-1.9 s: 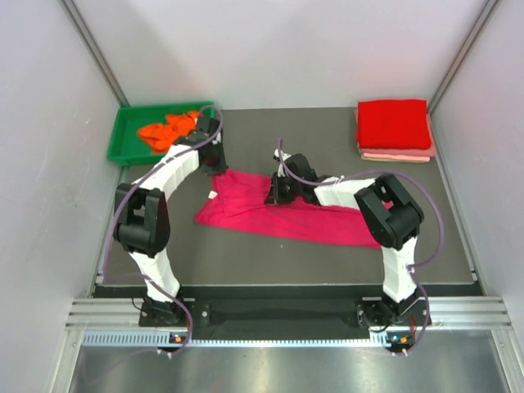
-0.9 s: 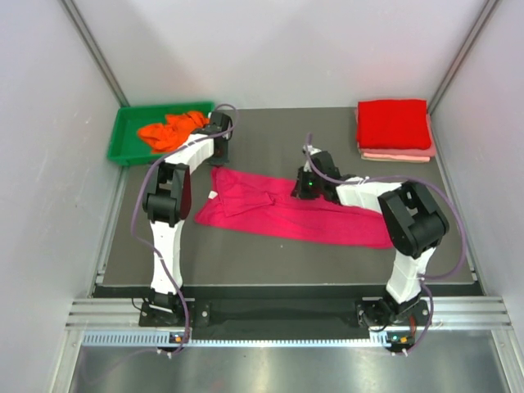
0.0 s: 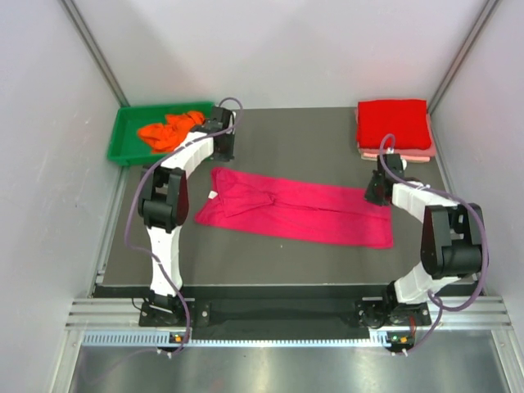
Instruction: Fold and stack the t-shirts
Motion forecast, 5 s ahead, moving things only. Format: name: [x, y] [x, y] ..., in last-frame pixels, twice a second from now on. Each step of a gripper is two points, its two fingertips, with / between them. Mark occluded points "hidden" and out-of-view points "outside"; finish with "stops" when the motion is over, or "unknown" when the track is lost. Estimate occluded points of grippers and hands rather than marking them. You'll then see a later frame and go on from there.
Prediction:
magenta t-shirt: [292, 210] [292, 210] [292, 210] [292, 210] [292, 210] [292, 210] [292, 210] [294, 208] [300, 199] [303, 191] [304, 182]
robot's left gripper: [226, 160]/[226, 160] [216, 168]/[216, 168] [216, 165]/[216, 165] [219, 158]/[221, 158] [209, 172]/[215, 171] [213, 178]/[219, 177] [217, 178]/[217, 178] [227, 170]/[227, 170] [240, 154]/[240, 154] [247, 133]/[247, 133] [257, 118]/[257, 118]
robot's right gripper: [369, 200]/[369, 200] [377, 199]/[377, 199] [381, 198]/[381, 198] [382, 200]/[382, 201] [380, 194]/[383, 196] [381, 190]/[385, 192] [381, 189]/[385, 191] [381, 188]/[385, 190] [382, 187]/[385, 189] [382, 183]/[385, 185] [381, 177]/[384, 179]

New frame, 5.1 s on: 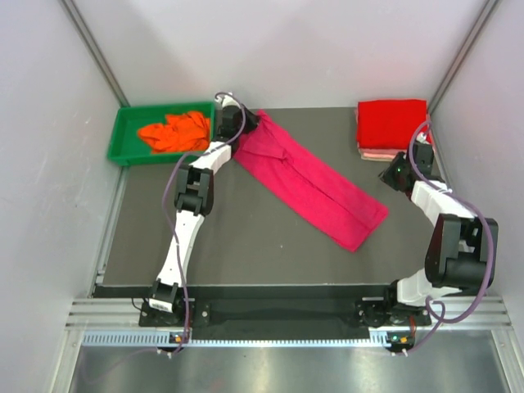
magenta t-shirt: [305, 181] [305, 181] [305, 181] [305, 181] [305, 181] [305, 181] [305, 181] [305, 181] [305, 181] [304, 183] [300, 191]
robot's left gripper: [257, 118]/[258, 117] [247, 104]/[253, 102] [300, 209]/[306, 209] [334, 233]/[340, 233] [355, 238]/[359, 238] [360, 263]/[364, 264] [348, 246]/[355, 245] [344, 251]/[353, 250] [348, 251]/[351, 250] [349, 252]/[349, 252] [327, 270]/[327, 270]
robot's right gripper: [381, 176]/[384, 178] [381, 177]/[385, 180] [386, 180]/[391, 183] [388, 183]/[394, 186] [391, 183]/[397, 186] [391, 183]/[397, 186] [392, 182]/[398, 185] [392, 182]/[398, 185] [393, 182]/[399, 185] [393, 182]/[399, 185] [387, 187]/[393, 191]

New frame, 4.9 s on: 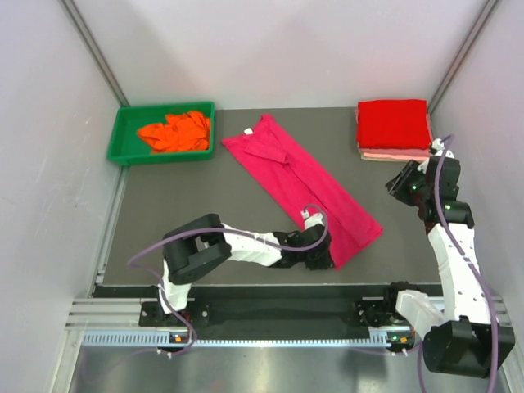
magenta t-shirt: [302, 189] [293, 198] [284, 206] [277, 212] [276, 213] [276, 213] [276, 213] [276, 213] [276, 215] [275, 214] [274, 204]
robot's left gripper: [334, 267]/[334, 267] [297, 279]/[297, 279] [271, 284]/[271, 284] [252, 291]/[252, 291] [252, 293]/[252, 293] [252, 293]/[252, 293] [252, 293]/[252, 293] [249, 290]/[249, 290] [253, 292]/[253, 292] [252, 291]/[252, 291] [255, 265]/[255, 265]
robot's right gripper: [389, 185]/[395, 188] [370, 214]/[375, 217] [331, 247]/[336, 248] [317, 273]/[322, 274] [315, 278]/[322, 279] [312, 283]/[318, 284] [312, 283]/[320, 285] [313, 286]/[313, 286] [312, 288]/[312, 288] [317, 284]/[317, 284] [312, 257]/[312, 257]

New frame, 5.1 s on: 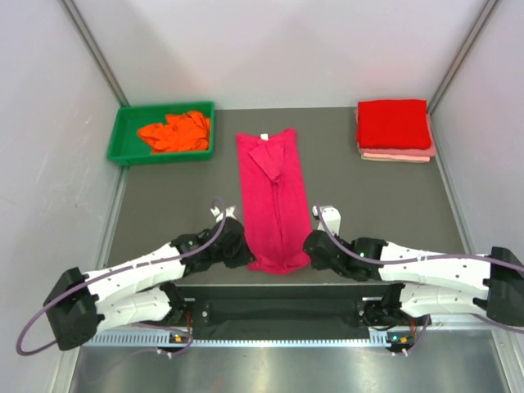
magenta t-shirt: [274, 202] [273, 192] [273, 185] [273, 182] stops
robot's left gripper: [255, 259]/[255, 259] [259, 209]/[259, 209] [252, 185]/[252, 185] [247, 184]/[247, 184] [245, 182]/[245, 182] [240, 175]/[242, 174] [257, 186]/[259, 186] [251, 179]/[253, 179] [237, 175]/[242, 175] [241, 220]/[247, 218] [245, 227]/[249, 226]
robot's right gripper: [312, 253]/[312, 253] [302, 212]/[302, 212] [294, 181]/[294, 181] [297, 179]/[297, 179] [296, 171]/[296, 171] [298, 163]/[301, 162] [296, 180]/[296, 180] [295, 172]/[295, 172] [301, 175]/[305, 175] [310, 211]/[316, 211] [308, 218]/[313, 218]

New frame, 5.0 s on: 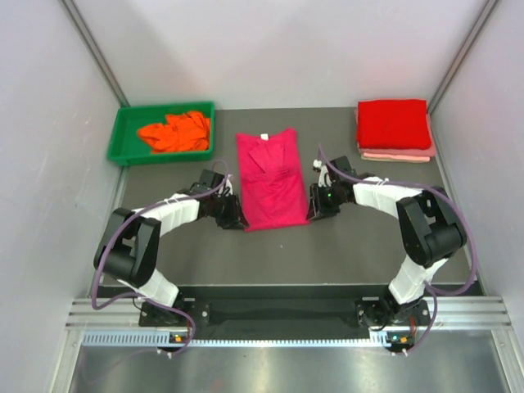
robot's left gripper: [245, 227]/[249, 226] [243, 229]/[243, 229] [242, 241]/[242, 241] [242, 217]/[244, 217] [254, 193]/[255, 193] [250, 191]/[252, 190] [248, 187]/[250, 187] [245, 188]/[247, 187] [244, 183]/[246, 183] [242, 183]/[244, 183] [236, 208]/[241, 207]
robot's right gripper: [308, 218]/[313, 218] [313, 227]/[313, 227] [314, 233]/[314, 233] [316, 227]/[320, 227] [291, 186]/[292, 186] [301, 188]/[302, 188] [291, 180]/[291, 180] [277, 193]/[277, 193] [277, 186]/[277, 186] [276, 188]/[276, 188] [284, 187]/[291, 187]

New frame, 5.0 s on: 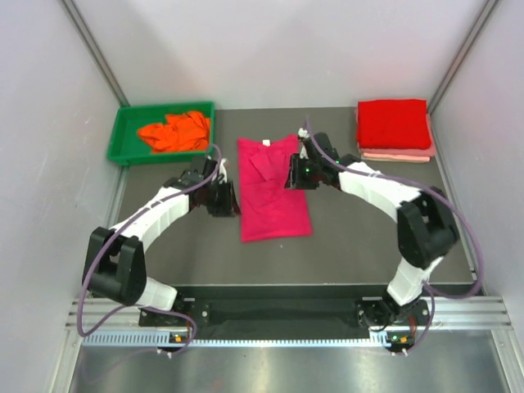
magenta t-shirt: [273, 190] [273, 190] [273, 190] [273, 191] [277, 200] [280, 201] [279, 194] [277, 187] [275, 179] stops
robot's left gripper: [236, 215]/[241, 214] [238, 239]/[244, 236] [240, 242]/[245, 240] [245, 241]/[245, 241] [247, 244]/[247, 244] [253, 247]/[253, 247] [248, 200]/[248, 200] [244, 166]/[244, 166] [238, 159]/[238, 159] [235, 157]/[236, 157] [240, 159]/[243, 158]
robot's right gripper: [286, 187]/[293, 188] [309, 234]/[318, 234] [306, 230]/[311, 231] [308, 232]/[308, 232] [317, 237]/[317, 237] [330, 238]/[330, 238] [320, 190]/[320, 190] [307, 153]/[307, 153] [297, 146]/[297, 146] [293, 144]/[296, 144] [305, 156]/[311, 157]

